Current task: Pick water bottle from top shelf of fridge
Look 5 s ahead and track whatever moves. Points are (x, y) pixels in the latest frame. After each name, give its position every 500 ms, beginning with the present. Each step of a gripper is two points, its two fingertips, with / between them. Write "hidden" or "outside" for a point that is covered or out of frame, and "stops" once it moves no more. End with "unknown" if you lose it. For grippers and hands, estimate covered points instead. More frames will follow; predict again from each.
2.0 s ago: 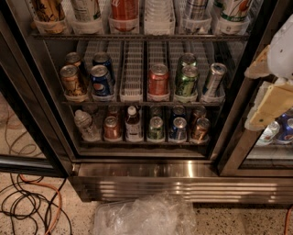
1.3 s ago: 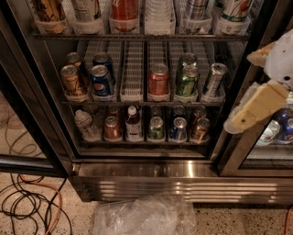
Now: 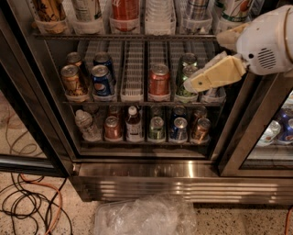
clear plastic water bottle: (159, 8) (159, 8) (159, 8) (159, 8) (157, 8) (156, 8) (155, 8) (153, 8) (152, 8) (151, 8) (148, 7)
red soda can: (125, 11) (125, 11) (125, 11) (125, 11) (125, 11) (125, 11) (123, 11) (122, 11) (121, 10) (120, 9) (119, 7)
robot gripper: (188, 86)/(218, 38) (161, 70)/(200, 15) (148, 64)/(190, 8) (143, 62)/(185, 8) (128, 57)/(175, 5) (115, 53)/(167, 2) (114, 42)/(161, 2) (114, 28)/(153, 1) (115, 25)/(150, 2) (116, 23)/(146, 2) (117, 21)/(141, 3)

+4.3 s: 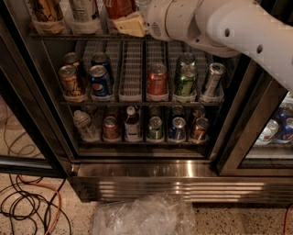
clear plastic water bottle: (152, 8) (149, 7) (148, 7) (148, 6) (147, 6) (147, 6) (146, 6) (142, 6) (141, 6) (140, 6) (138, 5)
robot gripper: (114, 25)/(150, 2) (117, 21)/(142, 3) (117, 20)/(141, 3) (117, 20)/(141, 3) (118, 20)/(141, 3) (118, 19)/(142, 2) (115, 24)/(147, 1) (113, 29)/(151, 1) (114, 26)/(146, 1) (115, 22)/(139, 2) (115, 19)/(135, 2)

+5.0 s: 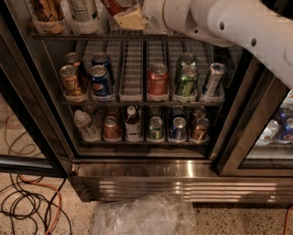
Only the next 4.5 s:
clear plastic water bottle: (138, 5) (136, 3) (135, 2) (135, 1) hidden hidden (141, 17) (144, 42) (141, 51) (141, 51)
robot gripper: (115, 19)/(135, 2) (113, 12)/(131, 1) (112, 7)/(129, 0) (111, 4)/(128, 0) (118, 1)/(135, 0) (125, 6)/(143, 1) (123, 22)/(147, 5) (125, 51)/(152, 32) (121, 59)/(146, 44) (121, 54)/(145, 44)

